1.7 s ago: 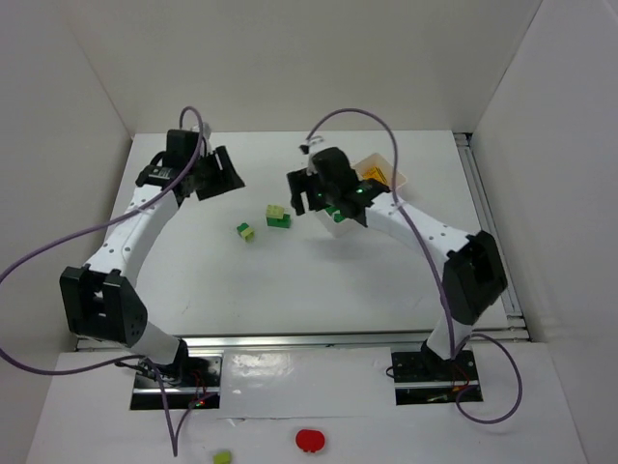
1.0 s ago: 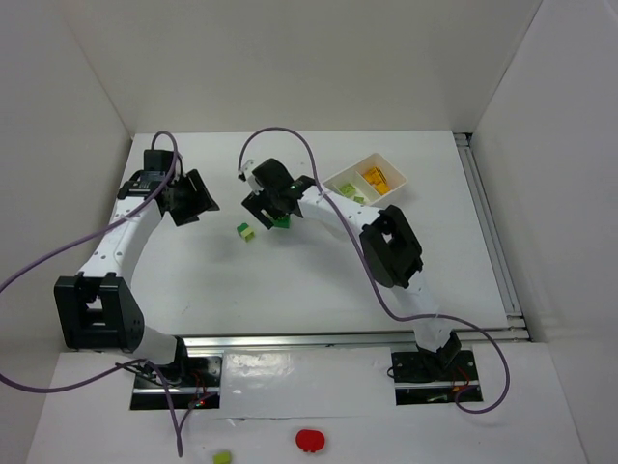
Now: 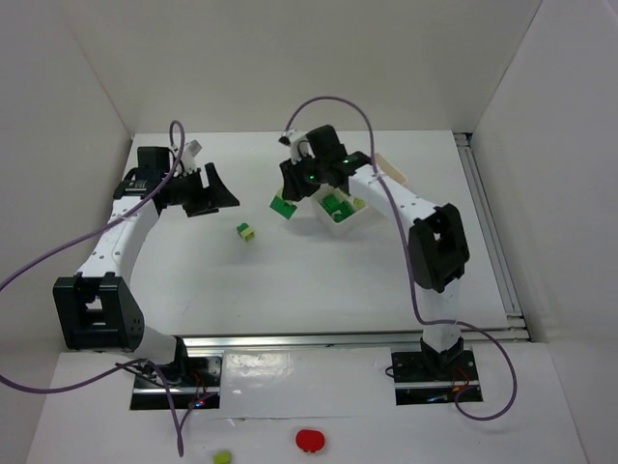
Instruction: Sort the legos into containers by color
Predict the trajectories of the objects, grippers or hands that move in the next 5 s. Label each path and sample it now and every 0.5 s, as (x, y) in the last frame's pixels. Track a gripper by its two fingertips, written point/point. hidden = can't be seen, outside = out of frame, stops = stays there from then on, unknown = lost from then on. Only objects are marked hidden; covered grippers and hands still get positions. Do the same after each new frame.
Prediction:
lime green lego brick: (284, 197) (285, 205) (286, 212) (286, 212) hidden hidden hidden (356, 196) stops
long dark green lego brick: (282, 208) (282, 219) (283, 229) (281, 231) (277, 225) (273, 220) (274, 215) (276, 210) stops
small dark green lego brick: (290, 209) (290, 220) (291, 231) (289, 233) (285, 227) (282, 221) (283, 215) (284, 211) stops
small dark green lego brick: (277, 202) (278, 212) (278, 222) (276, 225) (273, 220) (269, 215) (270, 210) (271, 205) stops
small dark green lego brick: hidden hidden (281, 218) (281, 220) (277, 213) (273, 206) (274, 201) (275, 196) stops
robot's left gripper: (219, 209)/(238, 203) (261, 214)/(273, 219) (273, 220)/(282, 227) (279, 223)/(281, 225) (270, 217)/(273, 219) (270, 212)/(273, 212) (269, 206)/(274, 206) (271, 201)/(275, 201) stops
robot's right gripper: (284, 197)/(292, 191) (286, 204)/(290, 200) (288, 212)/(290, 208) (286, 214)/(288, 211) (323, 181)/(332, 180) (344, 179)/(355, 179) (350, 183)/(367, 183) (327, 183)/(345, 180) (288, 194)/(296, 186) (280, 208)/(285, 200) (279, 210)/(281, 206)

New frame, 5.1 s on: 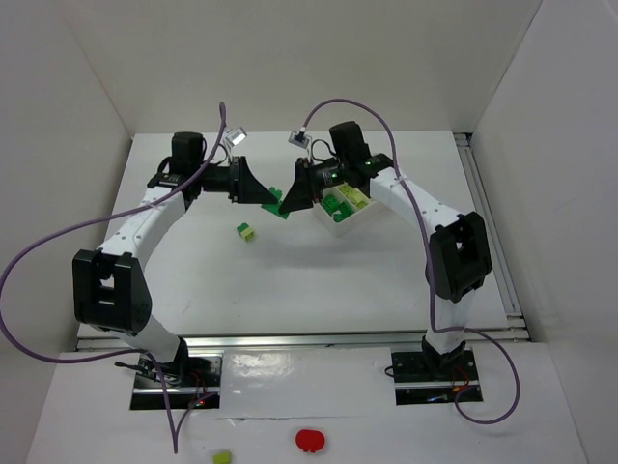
long dark green lego brick: (275, 208) (277, 214) (278, 221) (278, 218) (267, 209) (253, 202) (247, 203) (250, 204) (260, 213) (271, 224) (276, 229)
small dark green lego brick: (284, 211) (285, 221) (286, 232) (289, 240) (290, 245) (289, 246) (291, 244) hidden (330, 206) stops
small dark green lego brick: (272, 203) (277, 213) (282, 223) (285, 221) (276, 211) (261, 203) (256, 204) (258, 205) (268, 215) (277, 229) (281, 236)
small dark green lego brick: (275, 193) (278, 202) (281, 210) (280, 209) (269, 200) (254, 193) (248, 194) (251, 196) (261, 205) (271, 218) (275, 224)
robot's left gripper: (275, 200)/(276, 200) (273, 200)/(276, 200) (276, 218)/(281, 216) (274, 220)/(279, 218) (273, 211)/(278, 209) (243, 195)/(250, 192) (241, 200)/(248, 197) (242, 200)/(250, 197) (257, 210)/(263, 207) (263, 224)/(278, 221) (249, 216)/(268, 213)
robot's right gripper: (279, 211)/(281, 207) (278, 211)/(282, 207) (283, 228)/(291, 226) (287, 225)/(301, 222) (291, 210)/(307, 205) (277, 245)/(300, 237) (287, 245)/(295, 242) (312, 201)/(323, 200) (324, 201)/(346, 200) (327, 186)/(351, 186) (325, 191)/(350, 190)

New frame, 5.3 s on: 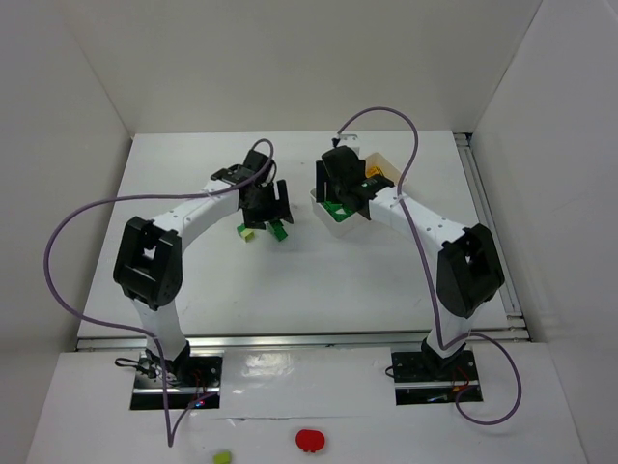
long dark green lego brick: (276, 229) (279, 228) (281, 226) (286, 224) (287, 223) (288, 225) (285, 222) (284, 205) (282, 183) (283, 185) (280, 188)
small dark green lego brick: (281, 236) (283, 234) (285, 232) (289, 230) (290, 229) (291, 230) (288, 230) hidden (288, 184) (291, 189) (297, 203)
small dark green lego brick: (275, 224) (279, 223) (281, 222) (287, 220) hidden hidden hidden hidden hidden hidden (280, 184)
robot's left gripper: (265, 227)/(289, 221) (272, 227)/(288, 220) (273, 223)/(285, 219) (270, 227)/(296, 221) (277, 227)/(294, 223) (285, 232)/(293, 231) (280, 230)/(289, 229) (276, 218)/(277, 218) (279, 198)/(280, 198) stops
robot's right gripper: (324, 192)/(349, 191) (324, 195)/(349, 194) (325, 197)/(350, 196) (324, 198)/(349, 196) (323, 198)/(348, 196) (323, 198)/(348, 197) (323, 198)/(348, 197) (321, 198)/(345, 198) (296, 184)/(315, 189) (283, 182)/(297, 186) (297, 188)/(300, 189)

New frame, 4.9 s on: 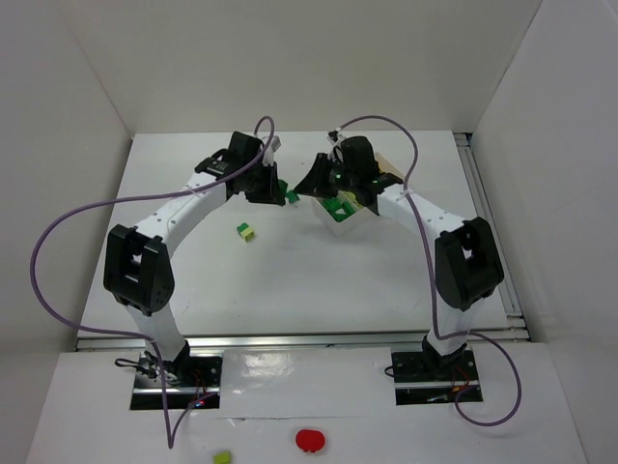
long dark green lego brick: (280, 188) (280, 189) (286, 193) (296, 187) (293, 177) (279, 178) (274, 132) (259, 180) (264, 207) (273, 228) (280, 243)
small dark green lego brick: (293, 197) (317, 232) (329, 240) (329, 241) (329, 241) (329, 241) (329, 241) (329, 241) (329, 241) (329, 241) hidden
small dark green lego brick: (280, 185) (281, 184) (286, 188) (297, 183) (295, 172) (281, 174) (276, 127) (260, 176) (265, 202) (274, 222) (281, 235)
robot's left gripper: (279, 202)/(280, 202) (277, 200)/(278, 201) (286, 207)/(287, 207) (295, 204)/(295, 204) (299, 185)/(298, 184) (275, 195)/(275, 195) (276, 106)/(276, 106) (256, 184)/(256, 184) (273, 229)/(274, 229) (262, 237)/(290, 240) (219, 205)/(246, 198)
robot's right gripper: (296, 189)/(298, 190) (306, 189)/(312, 190) (318, 204)/(336, 205) (322, 174)/(333, 178) (323, 173)/(330, 175) (332, 178)/(347, 183) (333, 176)/(349, 180) (335, 179)/(352, 183) (331, 184)/(349, 189) (331, 192)/(351, 196) (287, 237)/(310, 227)

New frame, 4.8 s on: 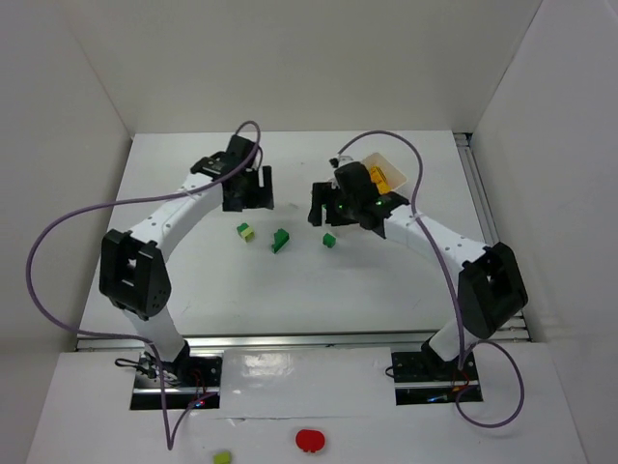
long dark green lego brick: (280, 243) (280, 243) (280, 244) (281, 244) (300, 222) (295, 211) (291, 210) (289, 215) (291, 214) (294, 212) (295, 210)
small dark green lego brick: (281, 235) (281, 235) hidden hidden hidden hidden (295, 201) hidden hidden (299, 205) (300, 204)
robot's left gripper: (242, 209)/(270, 207) (216, 215)/(243, 207) (211, 218)/(237, 209) (210, 218)/(235, 209) (238, 216)/(258, 208) (264, 219)/(281, 211) (276, 202)/(291, 194) (274, 199)/(294, 208) (270, 202)/(288, 215) (279, 208)/(293, 222) (286, 209)/(296, 218)
robot's right gripper: (310, 218)/(334, 216) (268, 238)/(290, 224) (272, 239)/(286, 227) (277, 238)/(284, 231) (299, 205)/(308, 202) (291, 200)/(300, 199) (292, 197)/(301, 196) (290, 209)/(298, 208) (292, 204)/(300, 204) stops

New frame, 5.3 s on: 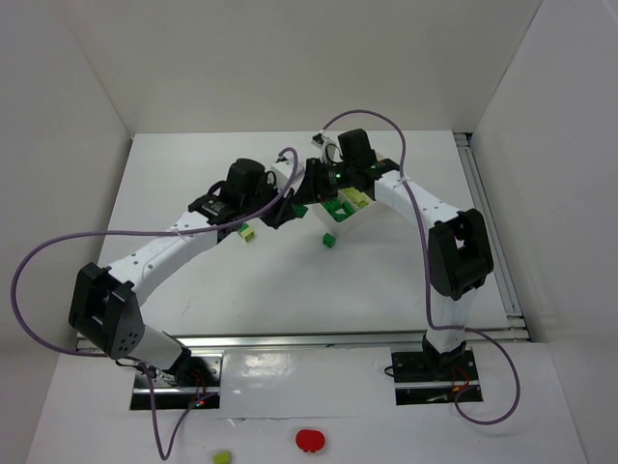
long dark green lego brick: (296, 210) (298, 212) (306, 205) (327, 199) (331, 203) (329, 201) (329, 201) (329, 201) hidden hidden hidden
small dark green lego brick: (300, 204) (309, 195) (333, 198) (333, 201) (333, 201) (333, 201) hidden hidden hidden hidden hidden
robot's left gripper: (291, 211)/(293, 213) (292, 213)/(294, 215) (304, 202)/(307, 203) (323, 196)/(325, 197) (318, 195)/(342, 200) (251, 173)/(279, 173) (232, 194)/(260, 190) (232, 194)/(259, 189) (229, 198)/(256, 190) (222, 224)/(250, 216) (232, 240)/(254, 233)
robot's right gripper: (292, 203)/(299, 203) (307, 190)/(316, 192) (331, 190)/(347, 192) (358, 179)/(387, 184) (373, 193)/(402, 198) (323, 243)/(349, 243) (318, 240)/(338, 243) (322, 240)/(331, 241) (312, 219)/(322, 219) (326, 195)/(336, 196) (322, 192)/(345, 195)

